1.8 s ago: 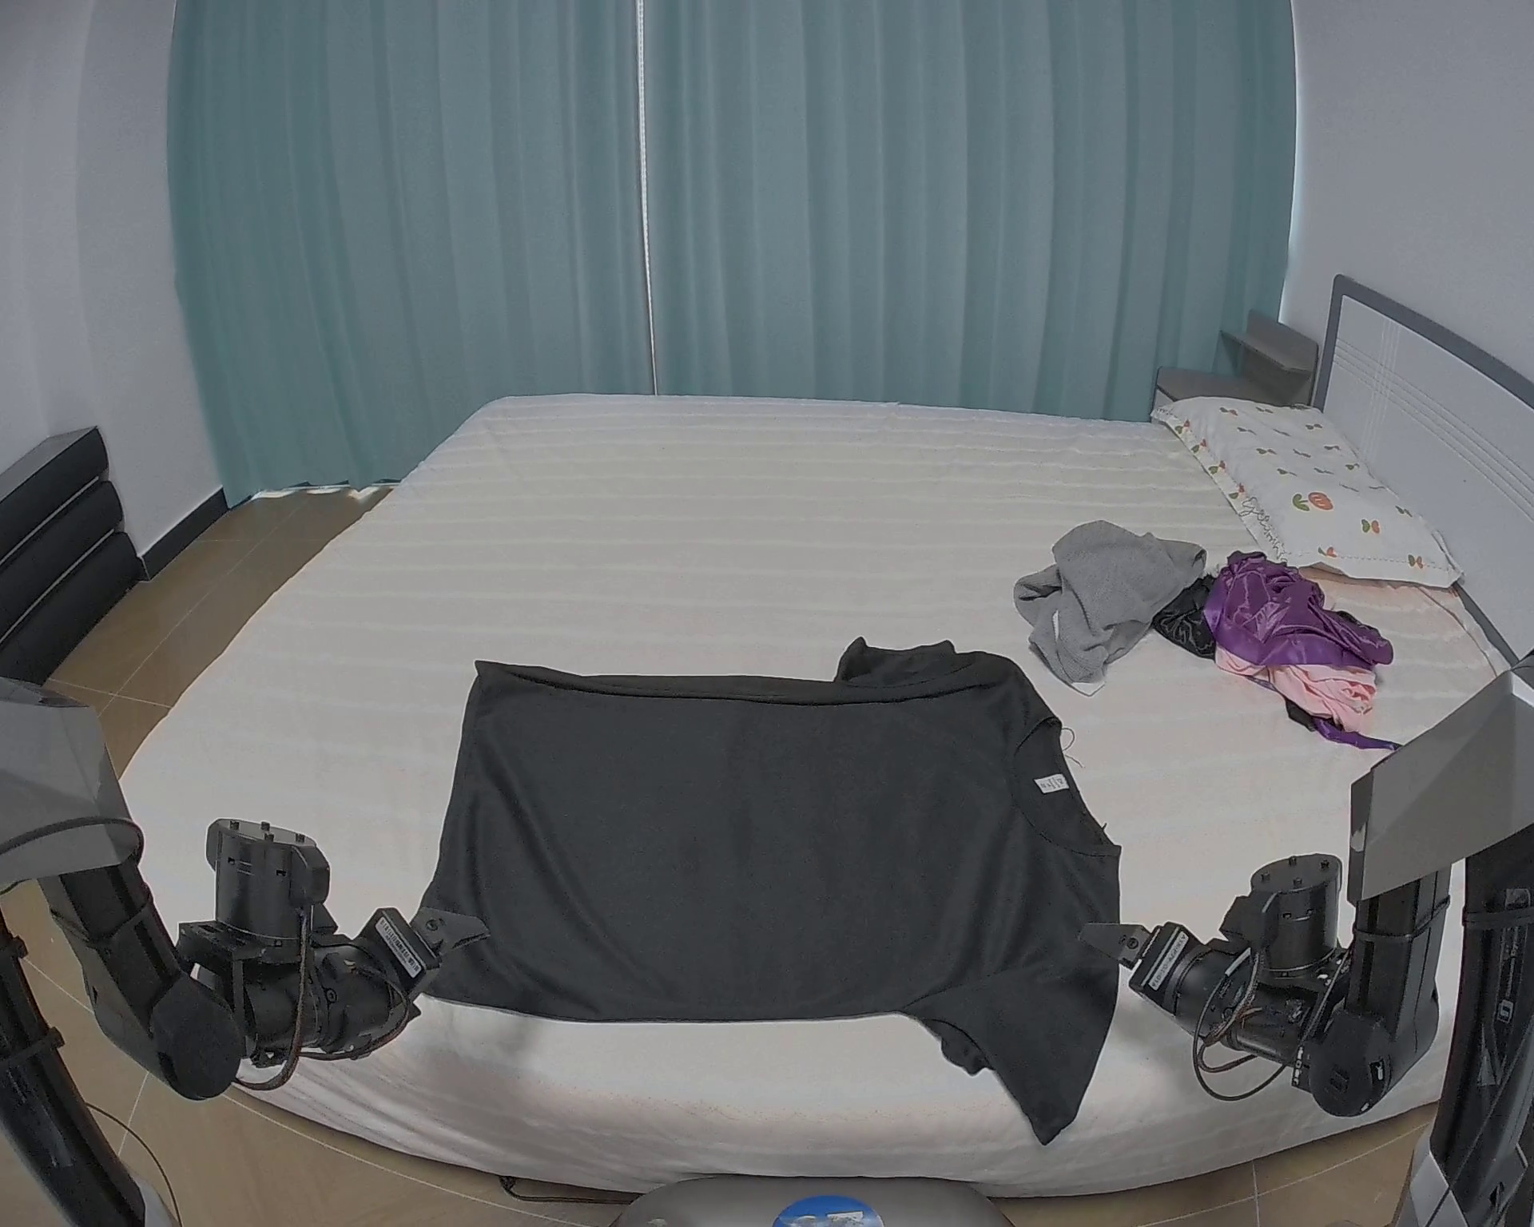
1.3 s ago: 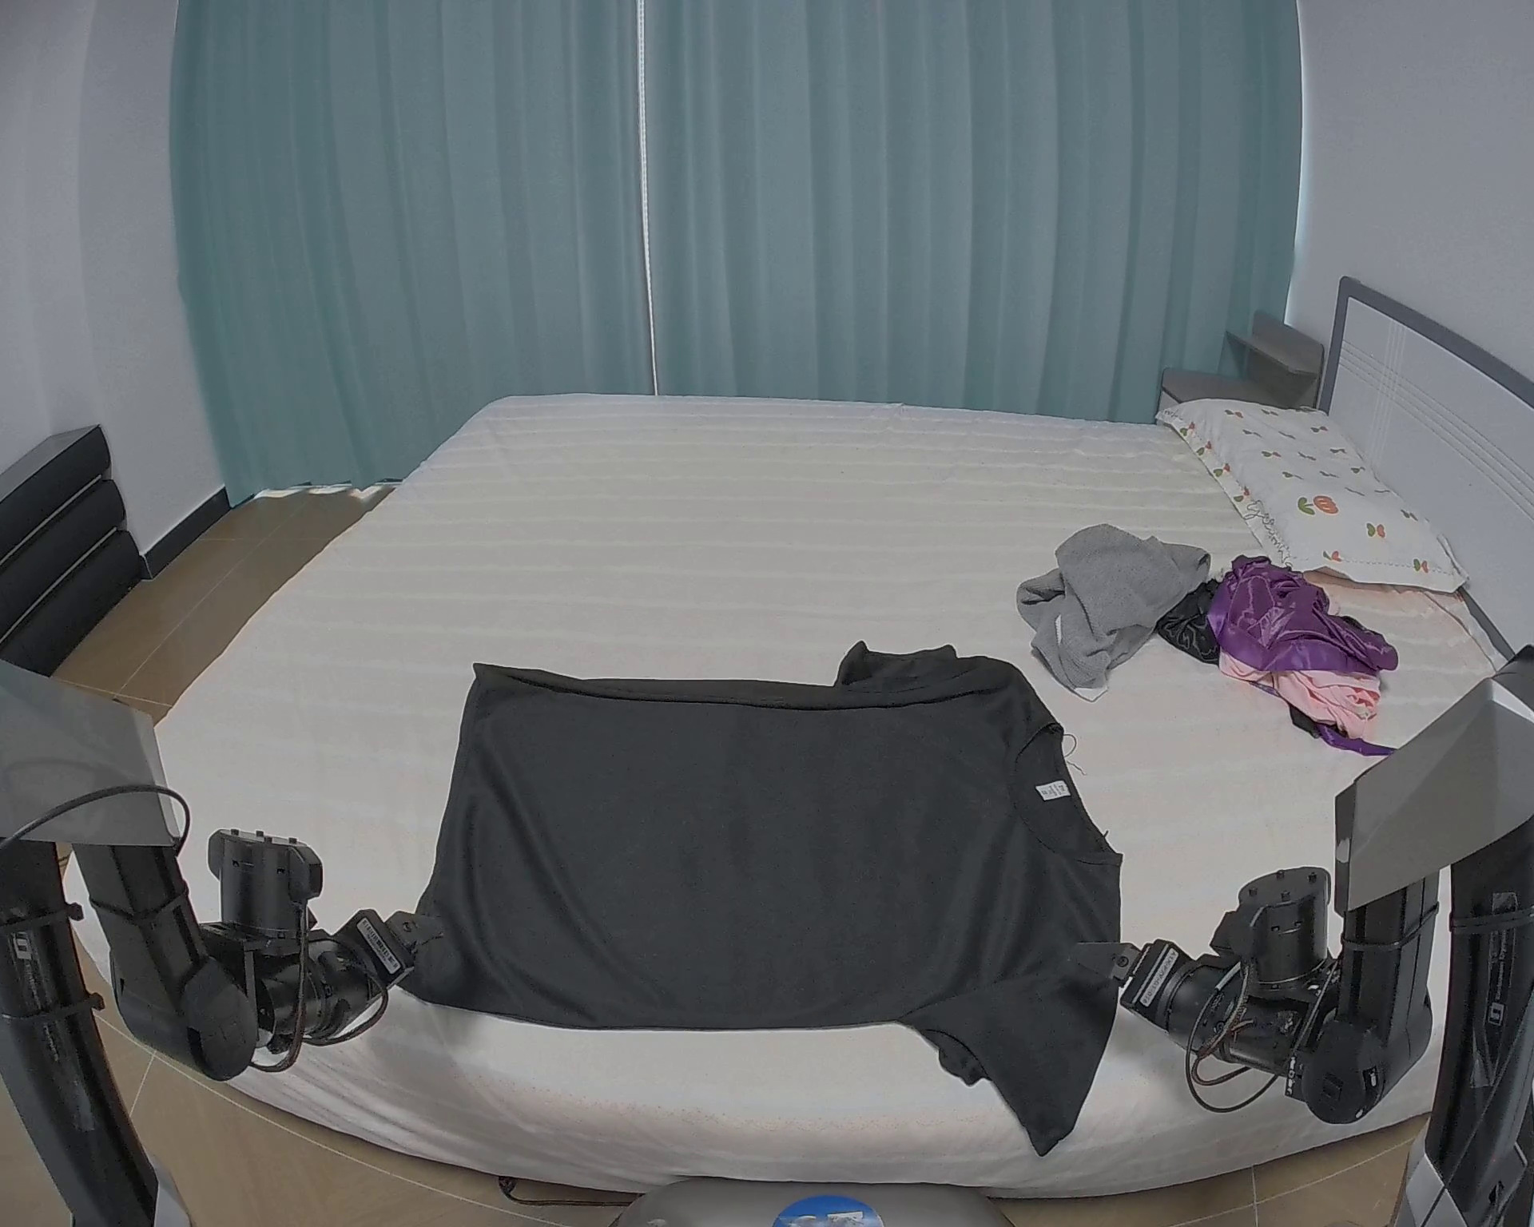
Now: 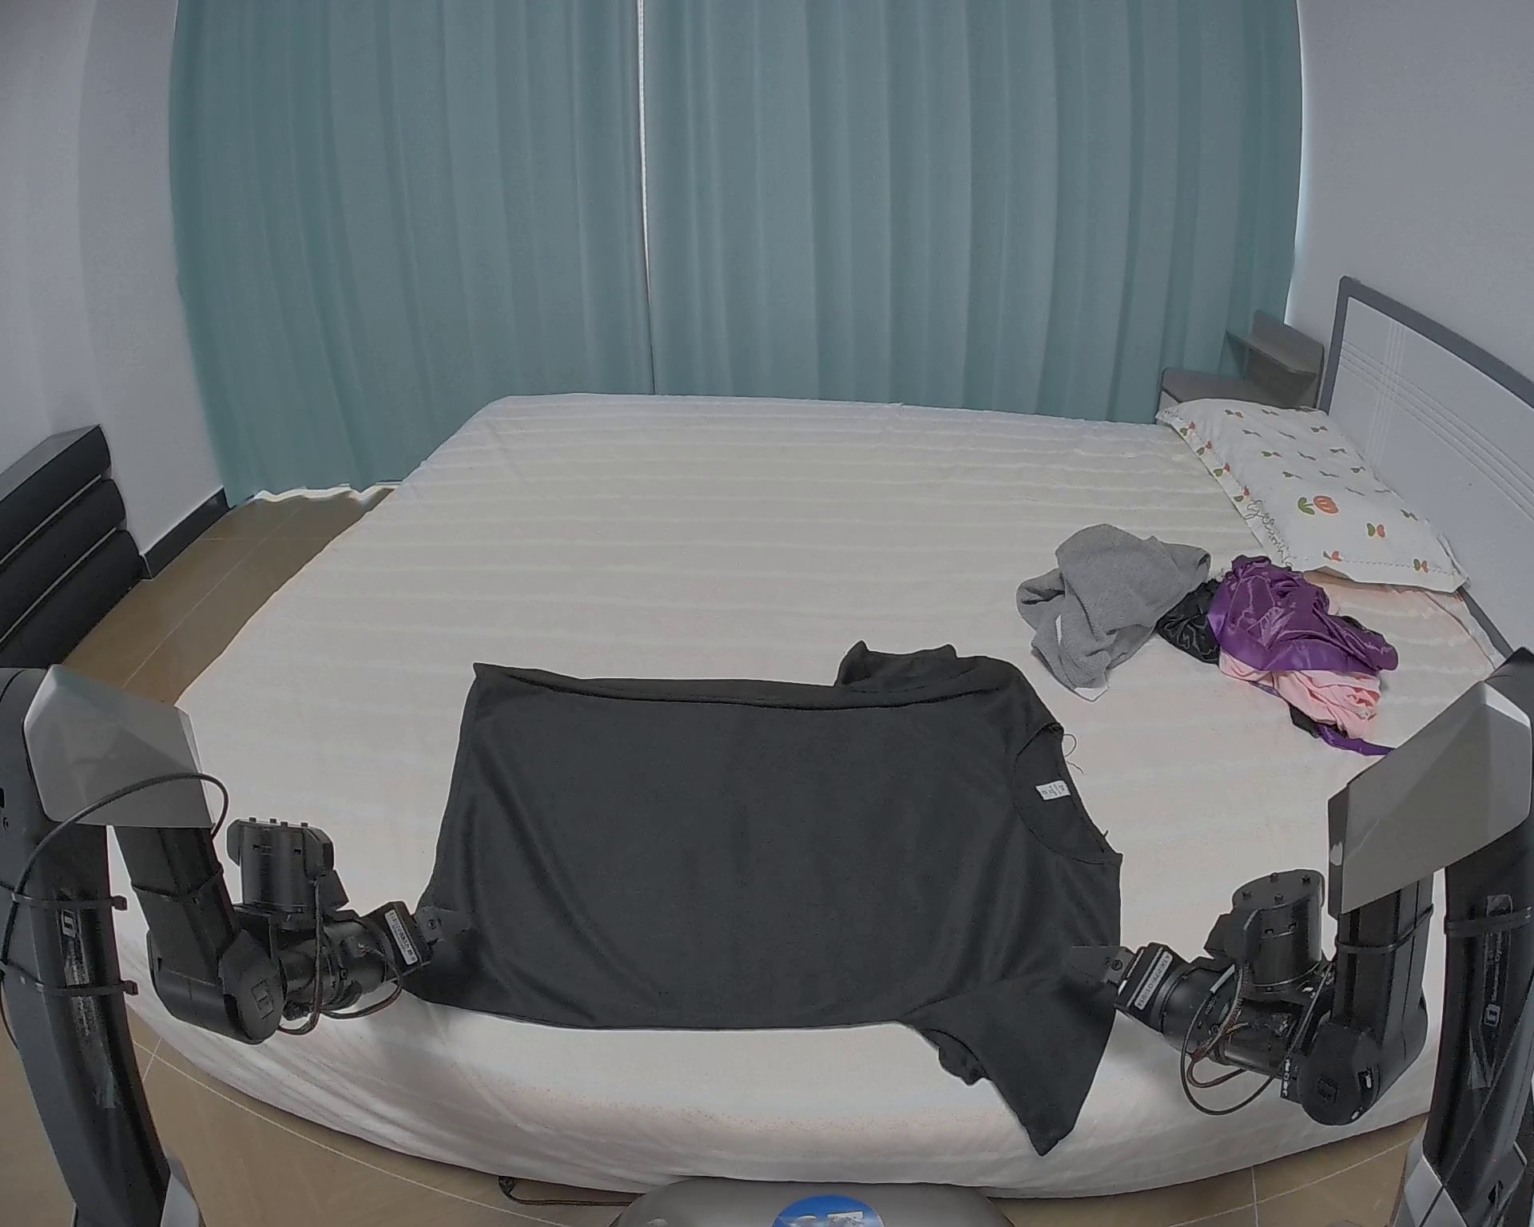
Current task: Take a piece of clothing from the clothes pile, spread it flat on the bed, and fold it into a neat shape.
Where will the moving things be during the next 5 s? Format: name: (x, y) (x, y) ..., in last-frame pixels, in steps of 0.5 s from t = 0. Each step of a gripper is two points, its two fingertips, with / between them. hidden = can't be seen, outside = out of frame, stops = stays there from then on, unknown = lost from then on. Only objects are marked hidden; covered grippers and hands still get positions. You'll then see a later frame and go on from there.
black T-shirt: (786, 856) (783, 856) (781, 856) (779, 854) (779, 846) (779, 846) (779, 846) (779, 846) (779, 849) (779, 867) (779, 896)
robot's left gripper: (387, 961)/(464, 924) (414, 967)/(419, 964) (392, 967)/(396, 965) (390, 968)/(394, 966) (390, 968)/(394, 966) (390, 968)/(394, 966) (390, 967)/(394, 965) (390, 967)/(394, 965) (385, 958)/(388, 955) (361, 977)/(365, 975) (351, 1022)/(355, 1022)
robot's right gripper: (1073, 956)/(1139, 1005) (1066, 962)/(1136, 1004) (1043, 974)/(1119, 1008) (1090, 949)/(1095, 951) (1089, 910)/(1094, 912) (1048, 906)/(1124, 929) (1039, 981)/(1116, 989) (1038, 986)/(1080, 990) (1094, 990)/(1098, 991) (1116, 1021)/(1119, 1022) (1134, 1087)/(1138, 1087)

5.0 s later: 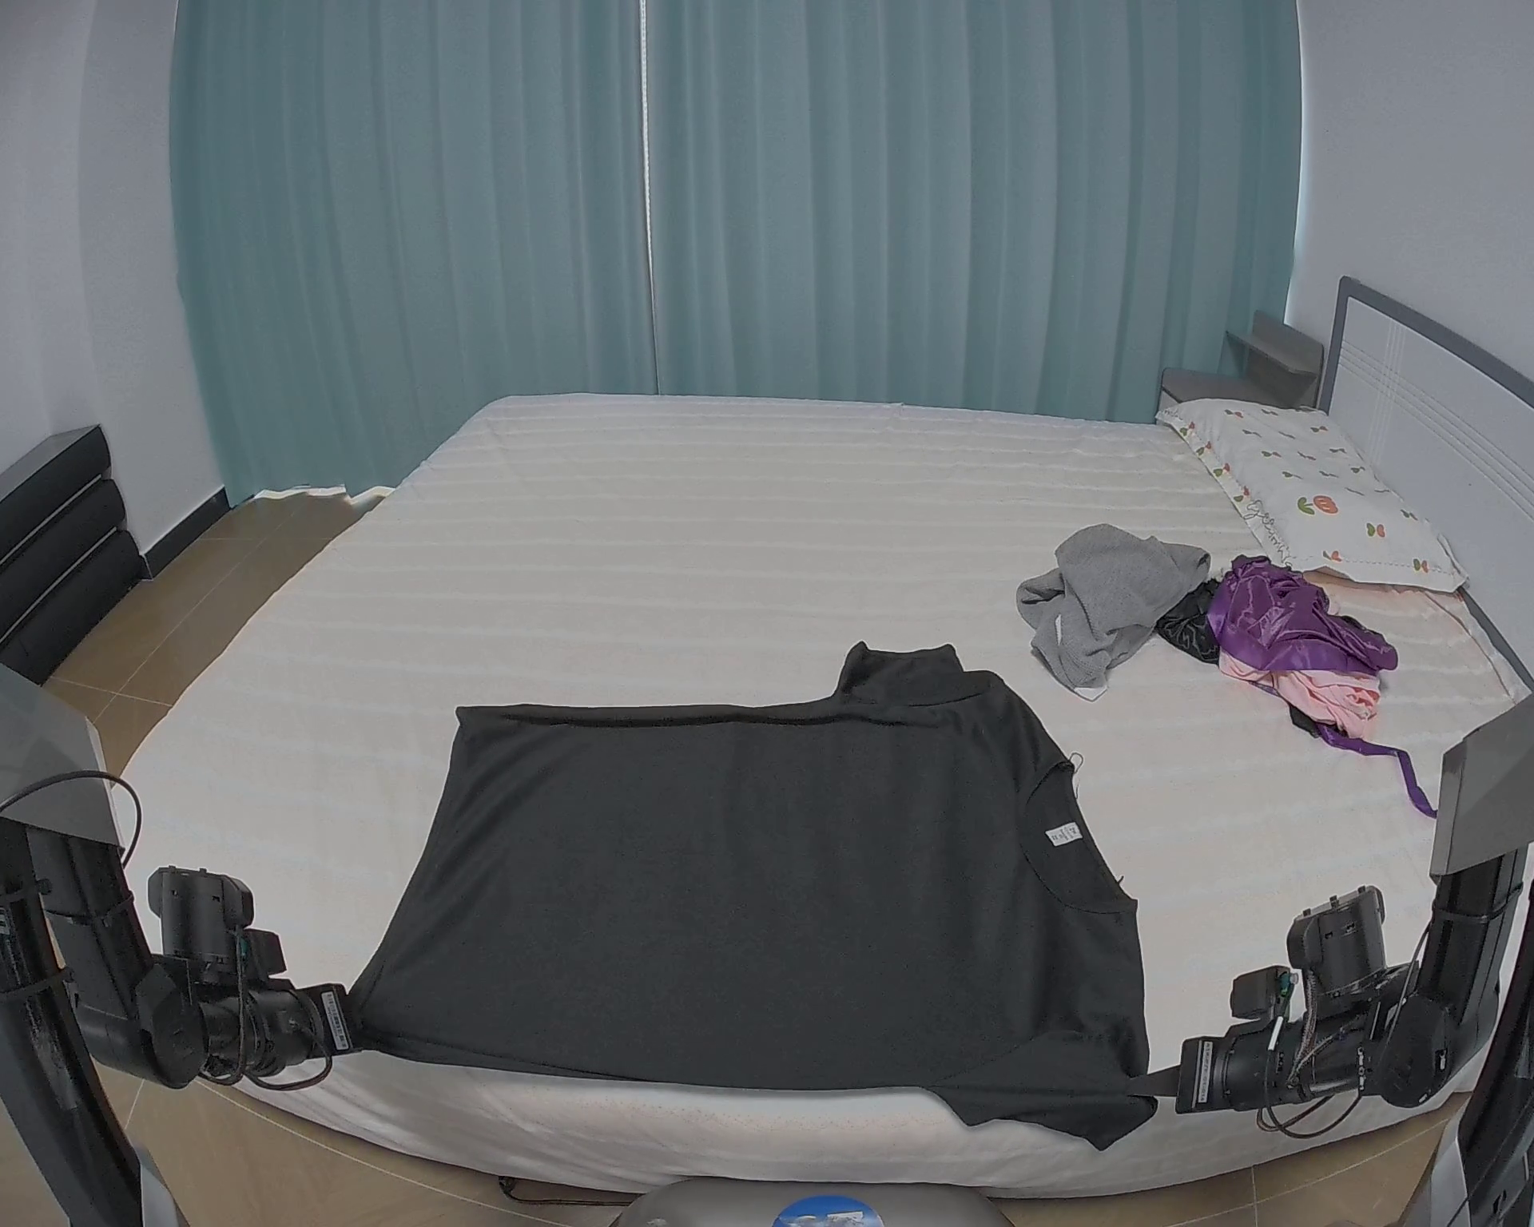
black T-shirt: (779, 896) (781, 925) (781, 949) (783, 948) (783, 930) (781, 906) stops
robot's left gripper: (351, 1022)/(355, 1022) (343, 1065)/(348, 1065) (332, 1100)/(337, 1101) (312, 1114)/(318, 1115) (316, 1011)/(321, 1010) (334, 966)/(339, 964) (317, 990)/(322, 989) (325, 973)/(330, 971) (360, 942)/(365, 940) (386, 940)/(393, 935) (355, 968)/(427, 911)
robot's right gripper: (1134, 1087)/(1138, 1087) (1151, 1115)/(1156, 1114) (1163, 1139)/(1168, 1138) (1174, 1148)/(1179, 1146) (1162, 1022)/(1167, 1021) (1154, 961)/(1159, 962) (1159, 984)/(1163, 984) (1143, 959)/(1148, 959) (1109, 927)/(1113, 927) (1082, 941)/(1096, 943) (1049, 935)/(1129, 959)

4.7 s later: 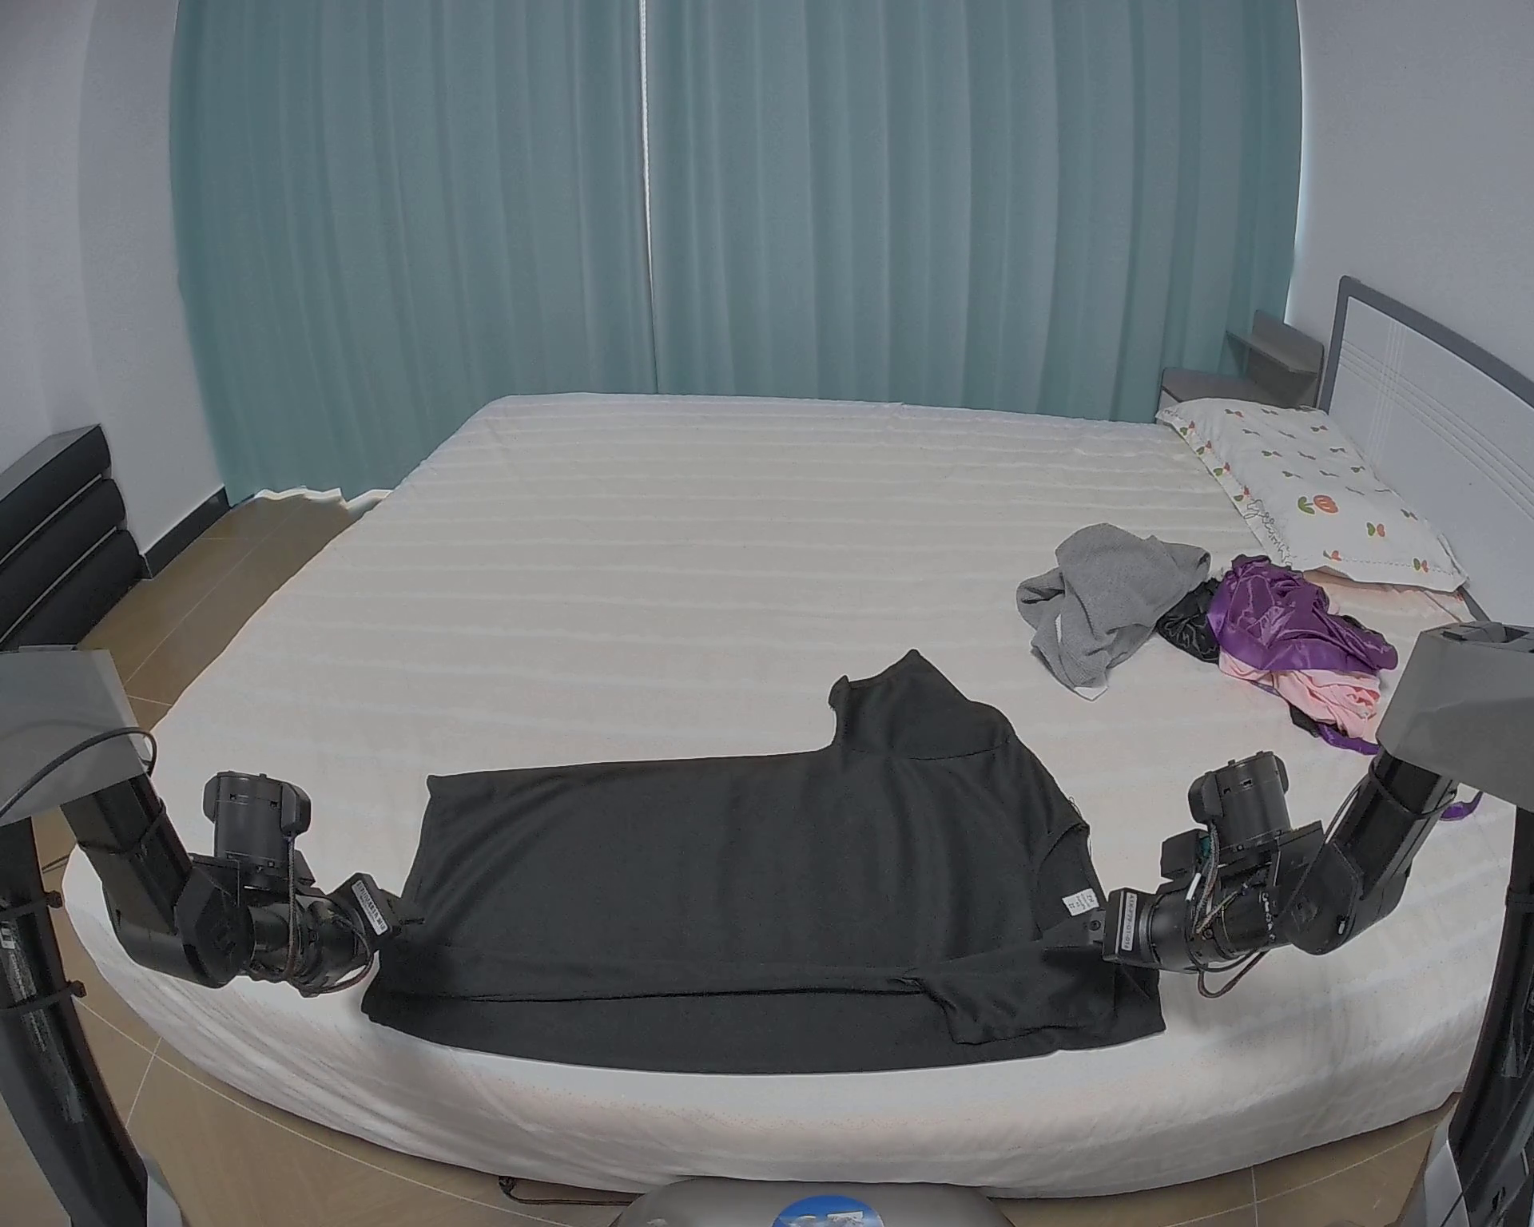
black T-shirt: (779, 901) (770, 904) (762, 906) (755, 916) (755, 947) stops
robot's left gripper: (367, 958)/(420, 919) (345, 964)/(411, 901) (333, 960)/(395, 890) (328, 950)/(389, 875) (370, 1037)/(452, 991) (375, 1039)/(460, 996) (359, 929)/(415, 851) (341, 931)/(393, 854) (356, 978)/(419, 918) (378, 957)/(382, 954) (379, 963)/(383, 960)
robot's right gripper: (1050, 941)/(1120, 954) (1059, 926)/(1136, 959) (1076, 938)/(1145, 980) (1075, 949)/(1145, 991) (1068, 961)/(1139, 1002) (1065, 966)/(1137, 1005) (1054, 979)/(1128, 1016) (1054, 982)/(1128, 1019) (1052, 984)/(1126, 1021) (1035, 955)/(1109, 985) (1015, 970)/(1093, 978)

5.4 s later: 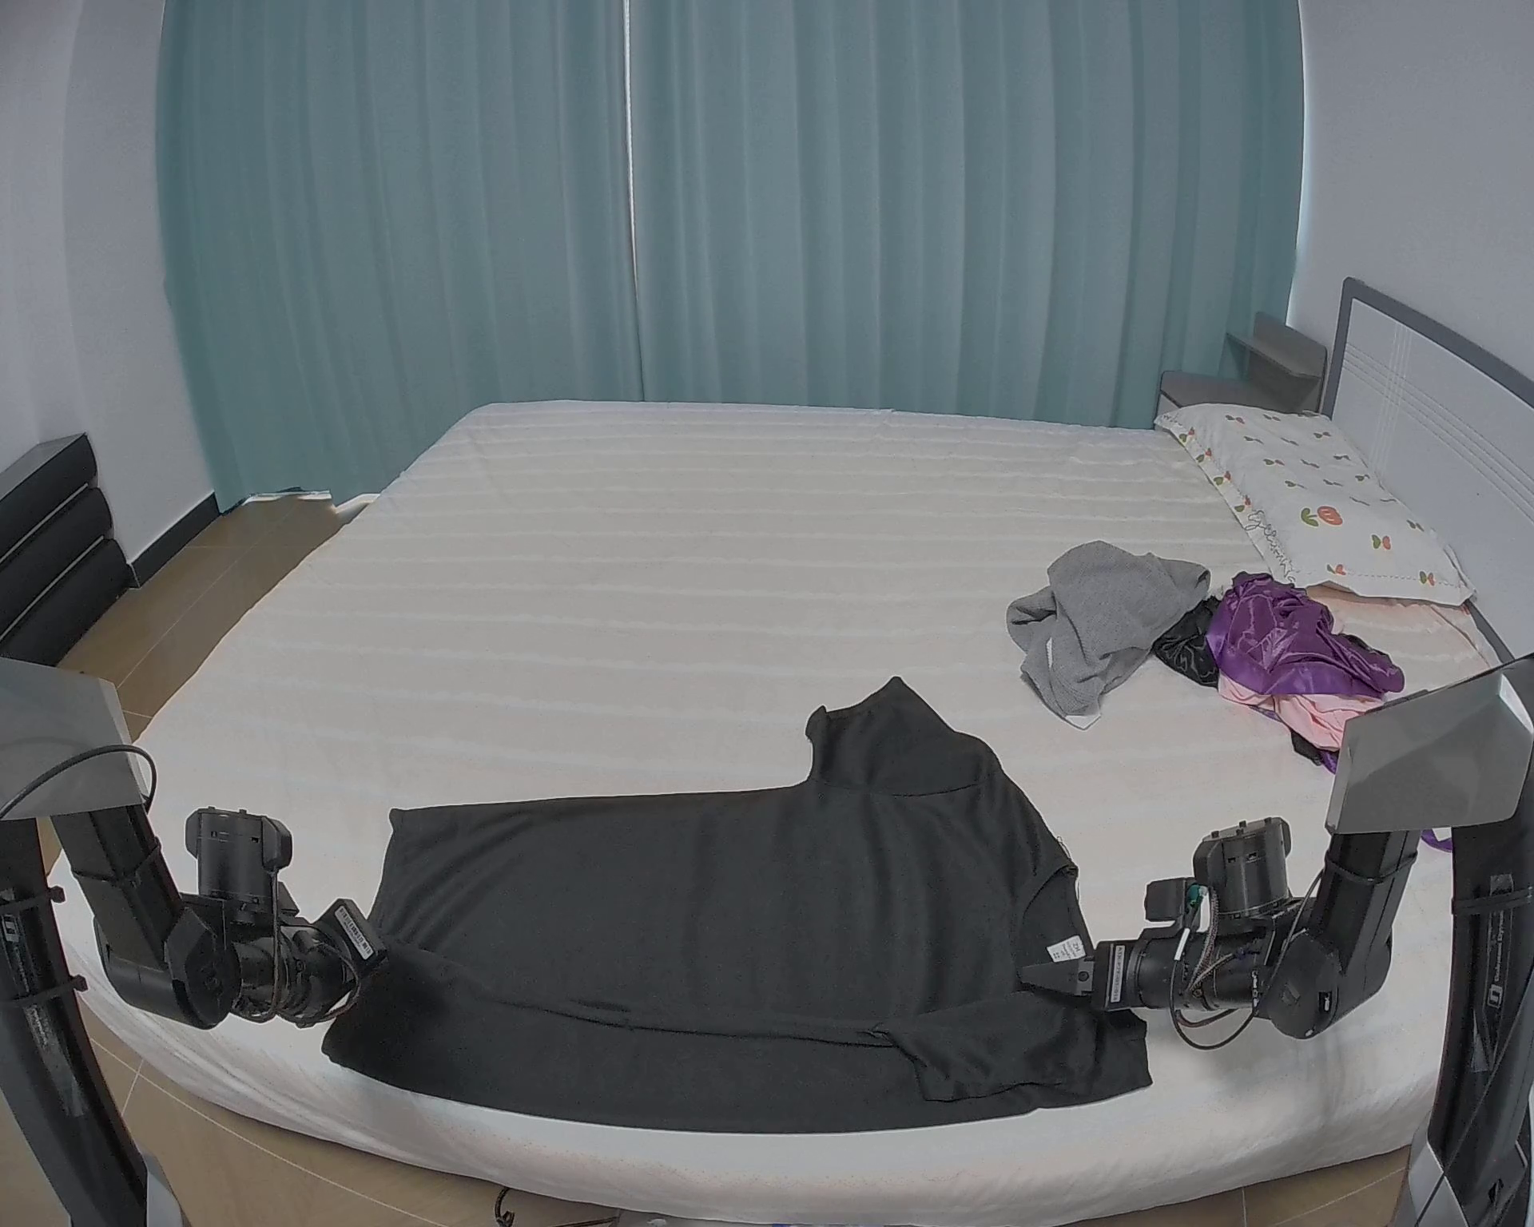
robot's left gripper: (380, 964)/(383, 961) (379, 964)/(383, 961) (361, 963)/(365, 959) (332, 946)/(336, 943) (341, 952)/(389, 907) (368, 916)/(439, 868) (376, 943)/(452, 910) (406, 955)/(414, 952) (377, 950)/(381, 948) (332, 935)/(335, 932) (337, 944)/(341, 941)
robot's right gripper: (1028, 972)/(1093, 970) (1085, 966)/(1088, 966) (1083, 936)/(1087, 936) (1102, 941)/(1106, 941) (1094, 963)/(1098, 963) (1088, 974)/(1092, 974) (1087, 977)/(1091, 977) (1085, 977)/(1088, 977) (1072, 971)/(1076, 970) (1081, 929)/(1084, 929) (1083, 907)/(1086, 907)

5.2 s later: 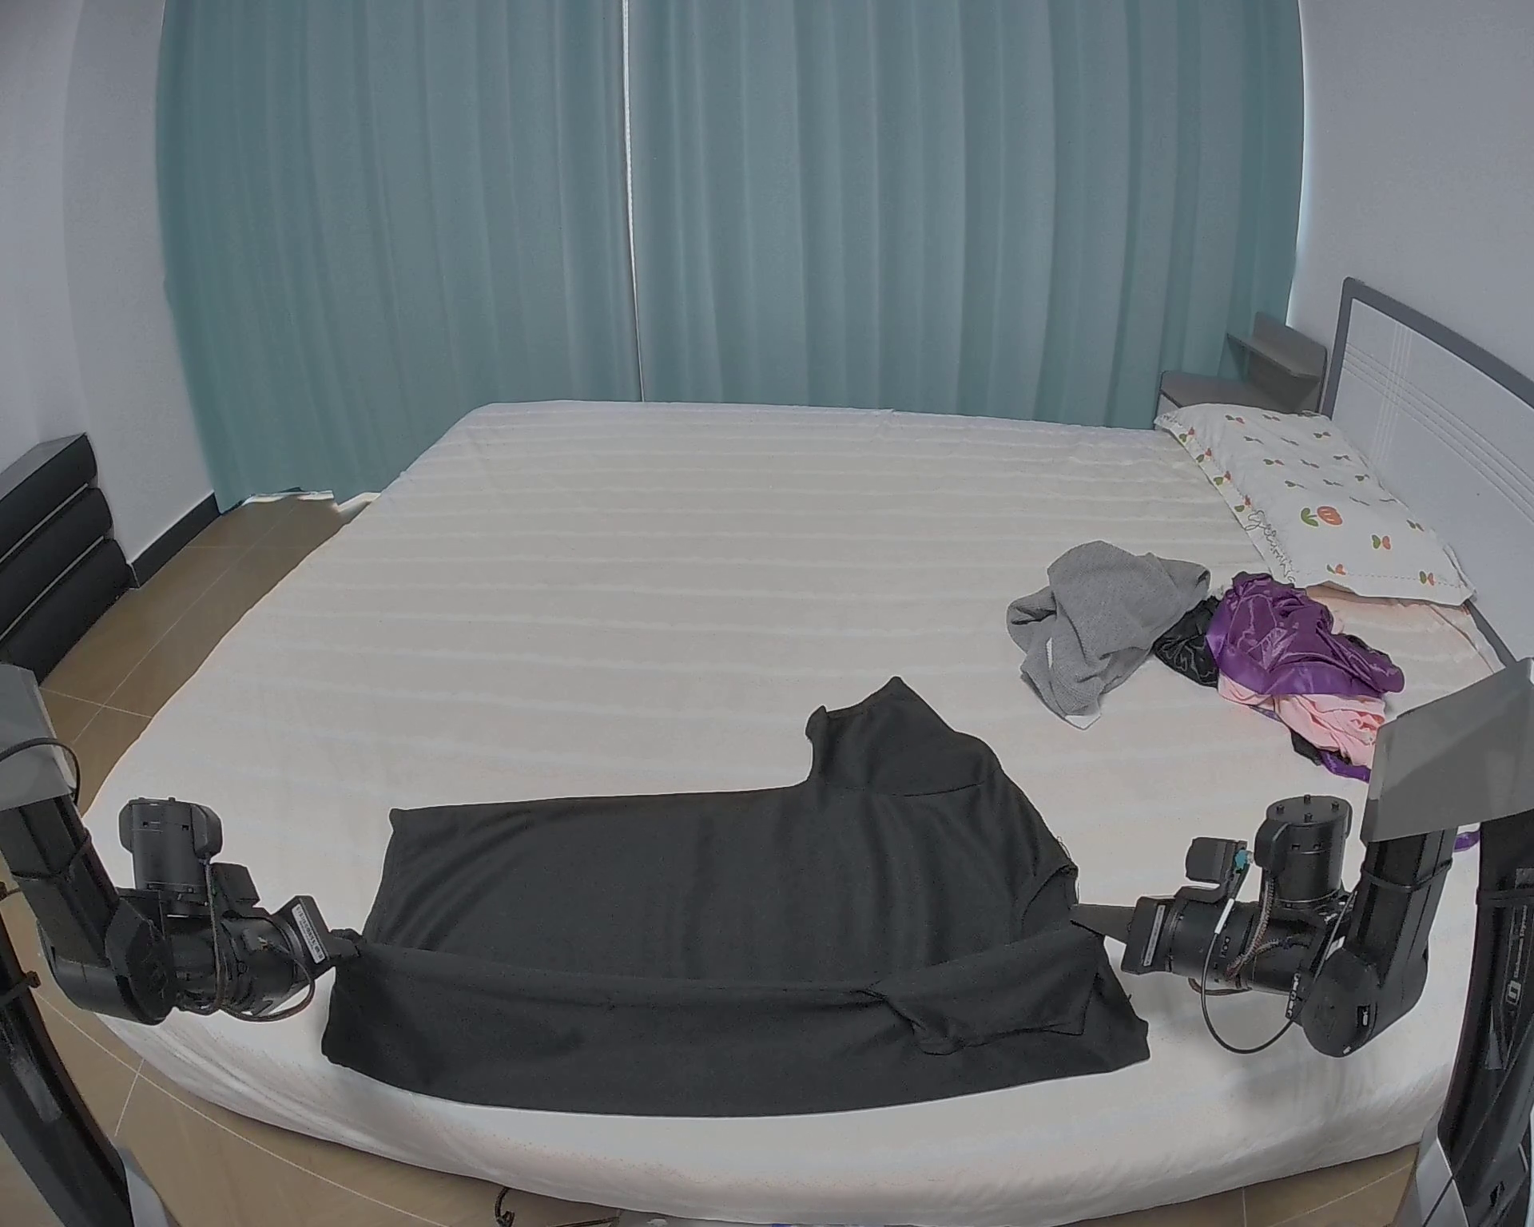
black T-shirt: (753, 935) (753, 935) (753, 935) (753, 935) (777, 935) stops
robot's left gripper: (349, 955)/(353, 952) (368, 965)/(372, 963) (342, 994)/(408, 952) (331, 986)/(395, 930) (316, 973)/(377, 912) (326, 939)/(384, 874) (373, 815)/(432, 756) (407, 810)/(468, 757) (419, 823)/(482, 776) (432, 810)/(456, 793) (426, 782)/(429, 779)
robot's right gripper: (1076, 912)/(1080, 912) (1060, 906)/(1064, 906) (1027, 923)/(1084, 924) (1041, 932)/(1106, 949) (1050, 931)/(1113, 953) (1055, 921)/(1118, 943) (1053, 935)/(1116, 957) (1034, 966)/(1099, 988) (1033, 965)/(1099, 987) (1033, 961)/(1099, 983) (1003, 880)/(1073, 902)

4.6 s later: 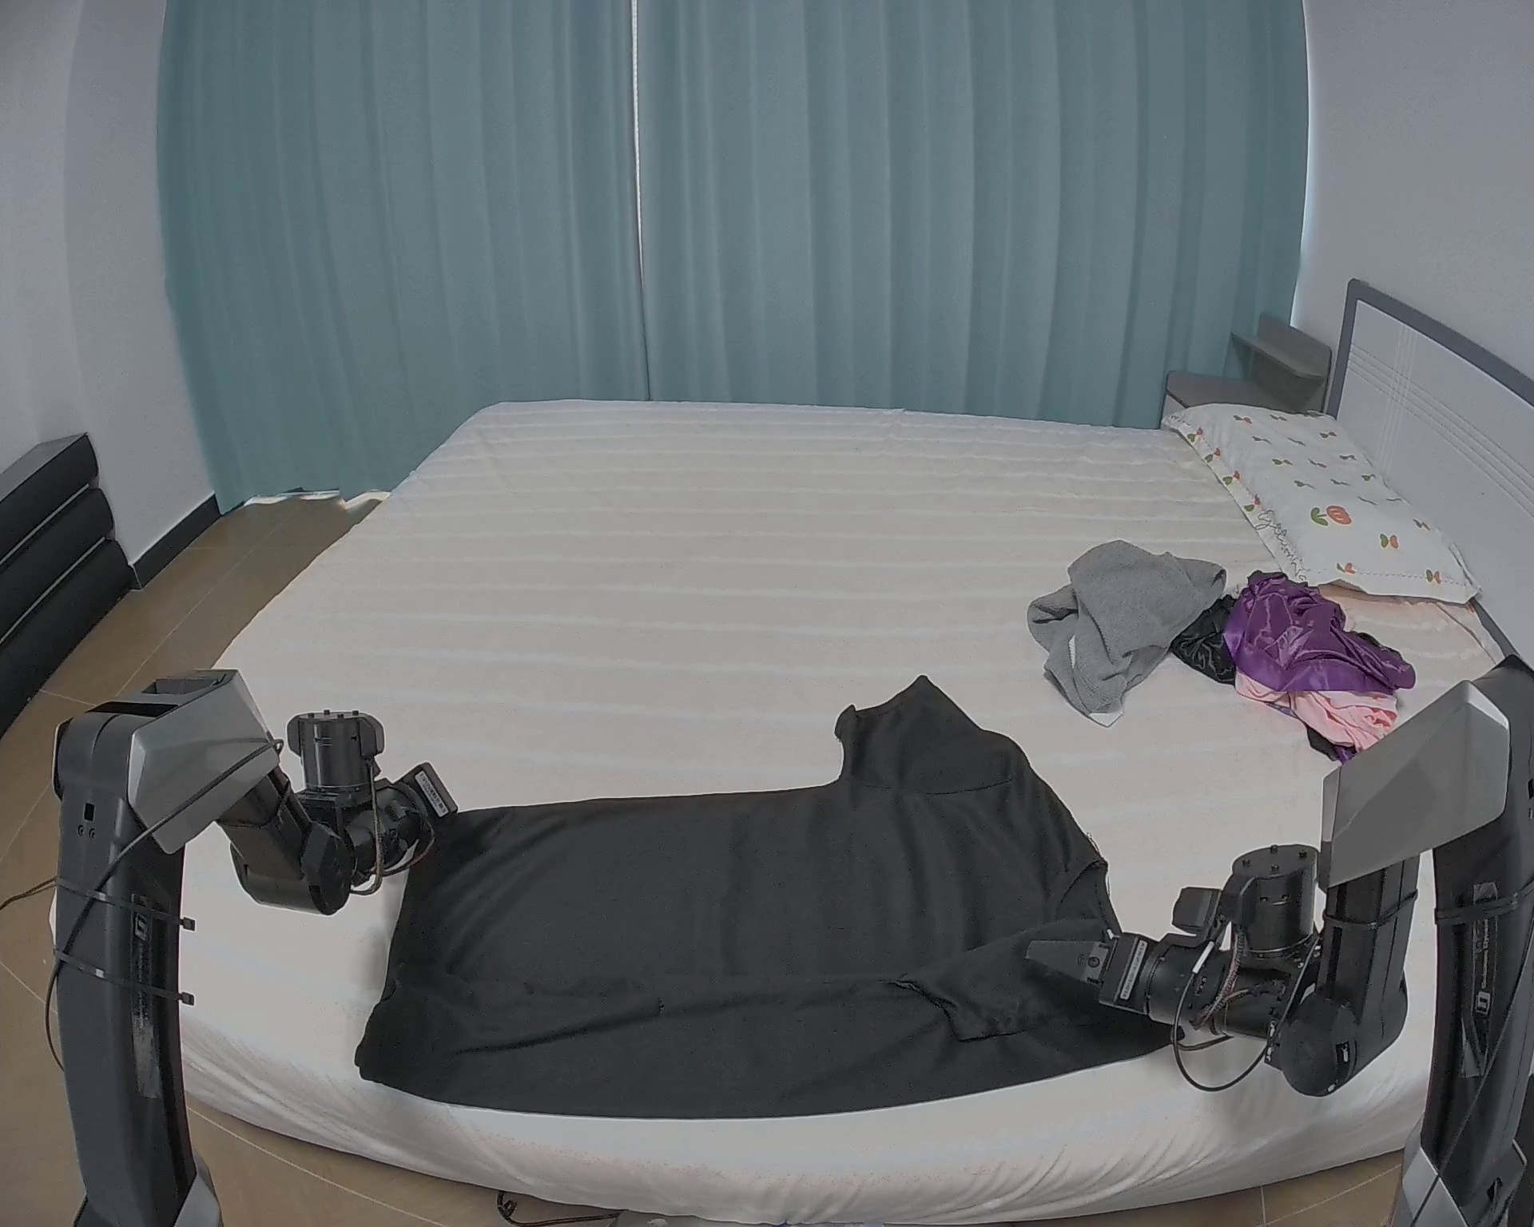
robot's left gripper: (434, 802)/(442, 796) (425, 780)/(429, 777) (421, 777)/(424, 774) (419, 780)/(422, 777) (419, 783)/(422, 780) (419, 784)/(422, 780) (419, 783)/(422, 780) (416, 785)/(419, 781) (400, 768)/(403, 764) (393, 762)/(396, 759) (390, 776)/(393, 772)
robot's right gripper: (1034, 951)/(1100, 973) (994, 870)/(1066, 892) (947, 757)/(1028, 777) (935, 729)/(1018, 745) (957, 723)/(1036, 744) (958, 731)/(1035, 753) (981, 740)/(1027, 756) (1020, 740)/(1024, 743) (1030, 724)/(1034, 726) (1048, 719)/(1052, 721) (1060, 737)/(1064, 739)

